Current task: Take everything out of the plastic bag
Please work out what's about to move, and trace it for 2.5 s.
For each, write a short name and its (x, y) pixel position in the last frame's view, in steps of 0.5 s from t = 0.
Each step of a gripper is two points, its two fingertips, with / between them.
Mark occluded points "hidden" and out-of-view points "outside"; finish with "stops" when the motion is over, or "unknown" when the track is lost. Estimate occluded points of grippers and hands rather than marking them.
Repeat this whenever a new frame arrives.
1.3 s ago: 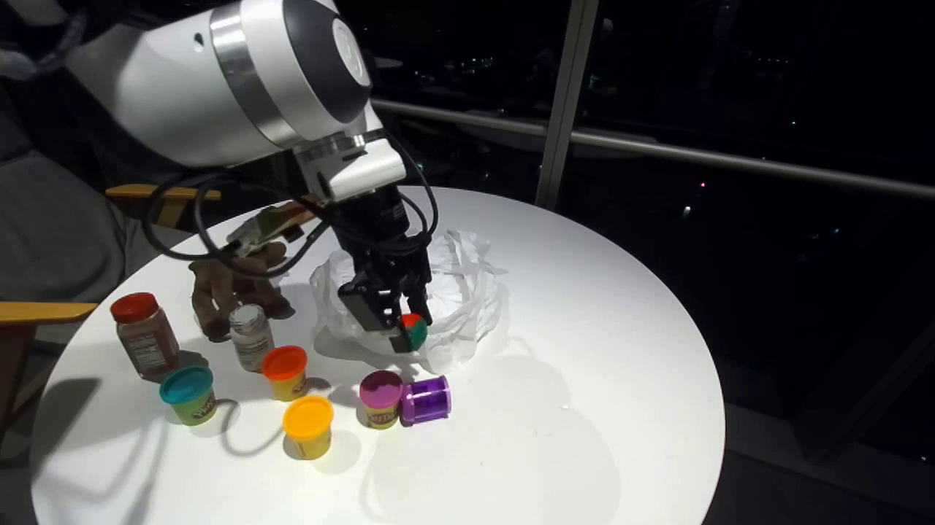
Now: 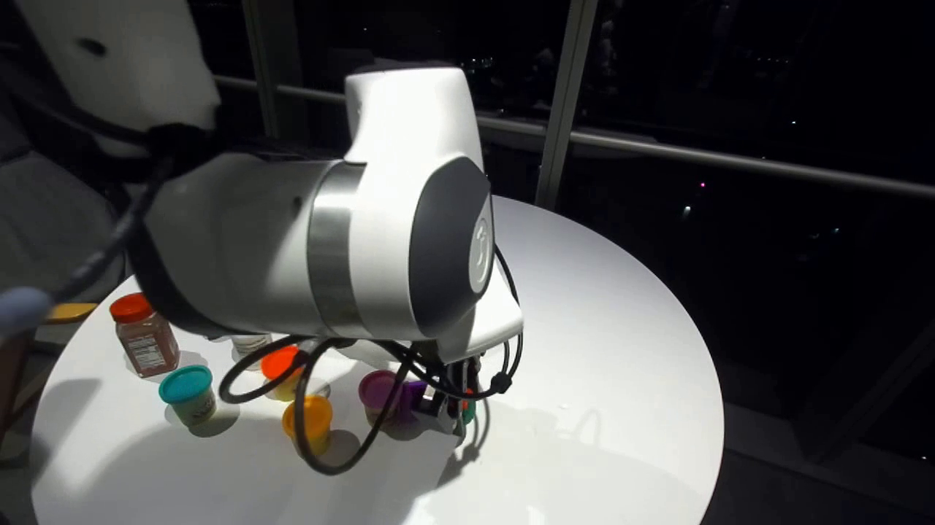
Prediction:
red and green toy strawberry: (459, 408) (512, 400) (512, 402) (507, 403) (507, 410) (506, 411)
gripper: (454, 428)/(467, 393) (514, 421)/(526, 389) (518, 407)/(533, 357) (516, 392)/(523, 336) (442, 378)/(432, 319) (365, 285)/(329, 247)

